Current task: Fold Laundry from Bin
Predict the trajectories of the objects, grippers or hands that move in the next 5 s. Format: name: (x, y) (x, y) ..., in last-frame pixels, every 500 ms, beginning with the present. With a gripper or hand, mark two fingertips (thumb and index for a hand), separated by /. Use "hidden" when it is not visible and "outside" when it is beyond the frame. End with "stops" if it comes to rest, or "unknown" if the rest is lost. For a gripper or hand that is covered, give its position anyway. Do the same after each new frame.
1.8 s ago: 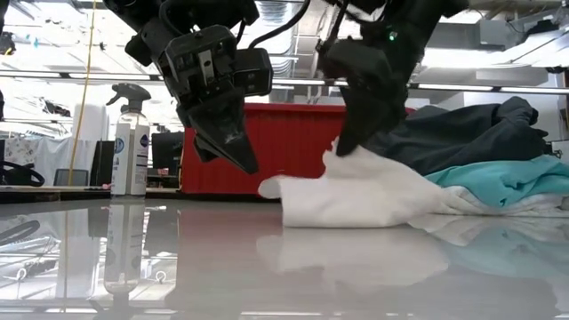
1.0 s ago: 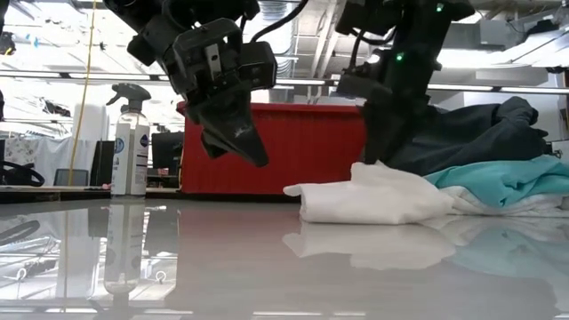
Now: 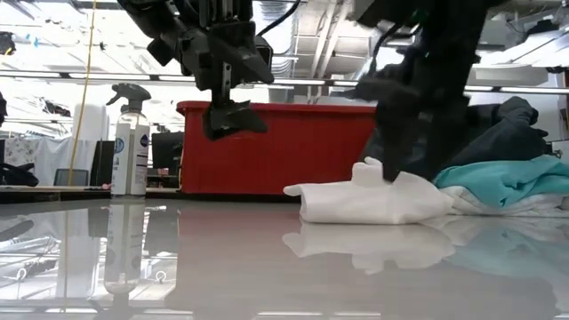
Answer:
small white cloth: (372, 197) (360, 198) (371, 154) (382, 110) (412, 76) (444, 111) (452, 119) (455, 120) (455, 120) (453, 136) (447, 146)
dark grey garment: (452, 142) (452, 142) (452, 142) (452, 142) (451, 143) (451, 147) (450, 149) (450, 150) (450, 150) (450, 155) (447, 158)
robot's left gripper: (266, 125)/(272, 78) (263, 132)/(270, 88) (267, 132)/(275, 89) (273, 103)/(279, 56) (276, 111)/(284, 70) (276, 116)/(286, 77) (276, 117)/(287, 80) (283, 111)/(294, 74) (282, 115)/(297, 81) (283, 116)/(298, 82) (296, 98)/(310, 62)
robot's right gripper: (389, 183)/(425, 184) (373, 225)/(406, 234) (346, 200)/(349, 201) (372, 93)/(373, 94) (412, 40)/(413, 42) (457, 105)/(459, 105) (453, 95)/(480, 104) (436, 54)/(444, 60) (419, 62)/(420, 62) (466, 142)/(467, 142) (478, 184)/(478, 184)

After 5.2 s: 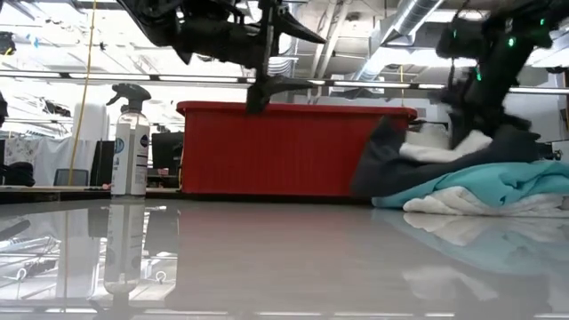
small white cloth: (445, 146) (445, 145) (445, 147) (438, 155) (424, 155) (408, 149) (397, 150) stops
dark grey garment: (445, 158) (445, 159) (446, 160) (444, 164) (431, 167) (412, 167) stops
large white towel: (487, 203) (487, 203) (487, 203) (487, 203) (481, 204) (470, 205) stops
robot's left gripper: (315, 83)/(324, 43) (383, 63)/(390, 31) (465, 98)/(467, 93) (447, 150)/(447, 150) (396, 69)/(396, 69) (298, 31)/(298, 31) outside outside outside outside outside
robot's right gripper: (450, 154)/(455, 155) (447, 117)/(451, 118) (463, 139)/(463, 139) (471, 192)/(471, 192) (463, 199)/(464, 198) (436, 195)/(437, 195) (429, 127)/(431, 127) (371, 83)/(377, 95) (354, 136)/(362, 137) (377, 117)/(377, 117) (365, 123)/(371, 131)

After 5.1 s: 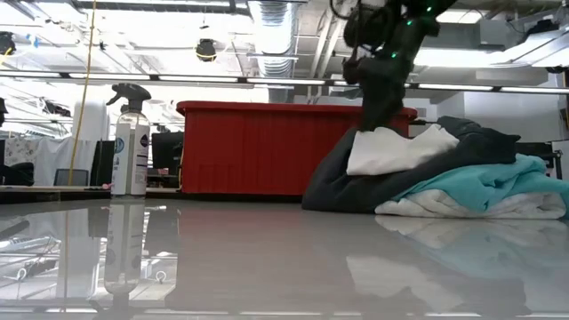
small white cloth: (397, 150) (399, 146) (401, 138) (406, 129) (408, 135) (403, 135) (378, 123) (346, 118) (335, 120) (328, 128) (328, 128)
dark grey garment: (408, 168) (412, 165) (416, 159) (425, 151) (434, 150) (429, 149) (406, 141) (370, 140) (360, 141) (353, 148) (353, 149)
turquoise garment: (469, 186) (465, 186) (460, 185) (459, 183) (462, 183) (459, 183) (436, 181) (405, 180) (395, 181) stops
large white towel: (470, 205) (470, 205) (468, 204) (462, 204) (460, 204) (455, 204) (426, 204) (396, 204) (389, 204) stops
robot's left gripper: outside outside outside outside (294, 31)/(296, 25) (307, 105)/(311, 92) (300, 106)/(304, 92) (225, 110)/(232, 94) (236, 119)/(248, 90) (231, 111)/(244, 75) (253, 138)/(269, 102)
robot's right gripper: (359, 132)/(366, 139) (352, 140)/(354, 142) (396, 124)/(396, 124) (441, 149)/(442, 148) (459, 164)/(473, 162) (464, 171)/(483, 171) (432, 195)/(450, 201) (389, 183)/(405, 192) (366, 157)/(383, 172) (409, 127)/(425, 145) (415, 139)/(432, 155)

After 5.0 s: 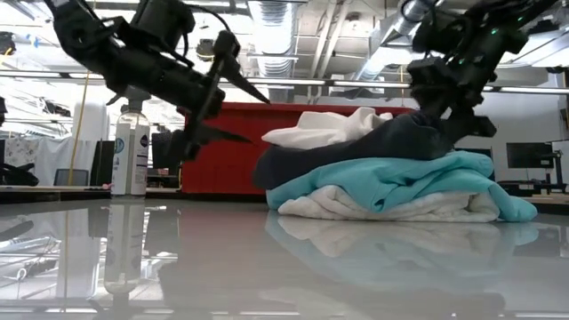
small white cloth: (328, 128) (319, 127) (312, 129) (312, 125) (308, 115) (301, 96) (297, 68) (297, 85) (298, 103) (299, 106) (302, 101)
dark grey garment: (353, 149) (352, 145) (351, 144) (346, 141) (336, 136) (329, 119) (333, 83) (333, 104) (333, 126) (333, 128) (333, 118)
turquoise garment: (394, 183) (391, 182) (389, 181) (369, 180) (344, 177) (329, 163) (333, 130) (338, 149) (342, 168) (343, 170) (340, 161)
large white towel: (389, 204) (371, 205) (363, 205) (338, 204) (312, 202) (300, 192) (309, 171) (313, 184) (318, 197) (324, 196) (331, 187)
robot's left gripper: (253, 138)/(269, 102) (268, 180)/(285, 143) (235, 220)/(261, 189) (262, 202)/(287, 178) (283, 216)/(306, 187) (294, 179)/(297, 173) (295, 127)/(298, 122) (271, 165)/(287, 142) (236, 201)/(270, 170) (271, 222)/(307, 187) (287, 213)/(295, 206)
robot's right gripper: (415, 139)/(432, 155) (420, 187)/(440, 200) (414, 190)/(436, 204) (404, 189)/(426, 203) (365, 210)/(387, 227) (353, 199)/(356, 201) (353, 150)/(355, 153) (368, 162)/(370, 165) (367, 165)/(369, 167) (366, 177)/(368, 179) (347, 188)/(350, 190)

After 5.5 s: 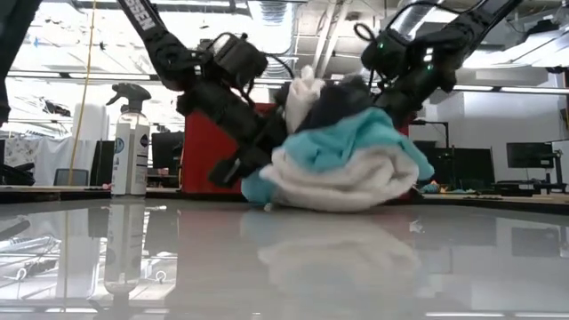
small white cloth: (304, 96) (289, 35) hidden hidden hidden hidden hidden hidden hidden hidden hidden
turquoise garment: (338, 151) (324, 76) (309, 39) (291, 34) hidden hidden hidden hidden hidden hidden hidden
large white towel: (338, 178) (331, 110) (321, 69) (298, 60) hidden hidden hidden hidden hidden hidden hidden
robot's left gripper: (302, 171)/(307, 165) (304, 97)/(307, 90) (298, 48)/(300, 42) (273, 29)/(275, 24) (273, 55)/(274, 51) (272, 120)/(274, 117) (256, 162)/(261, 157) (253, 163)/(264, 151) (256, 141)/(266, 129) (255, 122)/(264, 110) (254, 122)/(263, 110)
robot's right gripper: (337, 153)/(339, 155) (329, 88)/(330, 91) (318, 35)/(319, 37) (296, 25)/(297, 27) (281, 38)/(281, 39) (295, 107)/(296, 108) (297, 146)/(299, 148) (308, 136)/(318, 146) (314, 125)/(323, 135) (312, 114)/(320, 124) (278, 86)/(283, 97)

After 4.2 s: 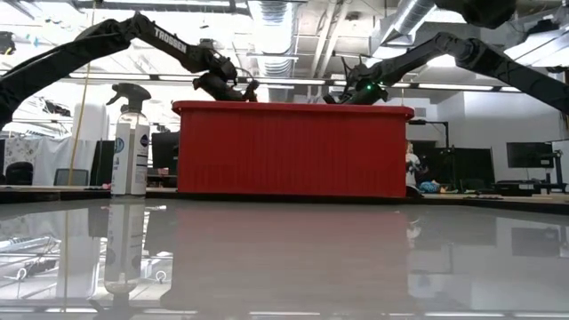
human hand: outside outside outside (375, 16)/(421, 96) (379, 6)/(421, 83) outside outside outside outside outside outside
robot's left gripper: (258, 130)/(267, 118) (255, 122)/(264, 109) (252, 122)/(261, 111) (252, 123)/(261, 111) (251, 124)/(260, 113) (256, 119)/(264, 106) (256, 38)/(259, 23) outside outside outside outside
robot's right gripper: (314, 125)/(323, 135) (301, 96)/(307, 107) (272, 93)/(276, 101) (275, 149)/(278, 153) (296, 166)/(298, 167) (302, 125)/(305, 127) (330, 4)/(330, 9) outside outside outside outside/(445, 3)

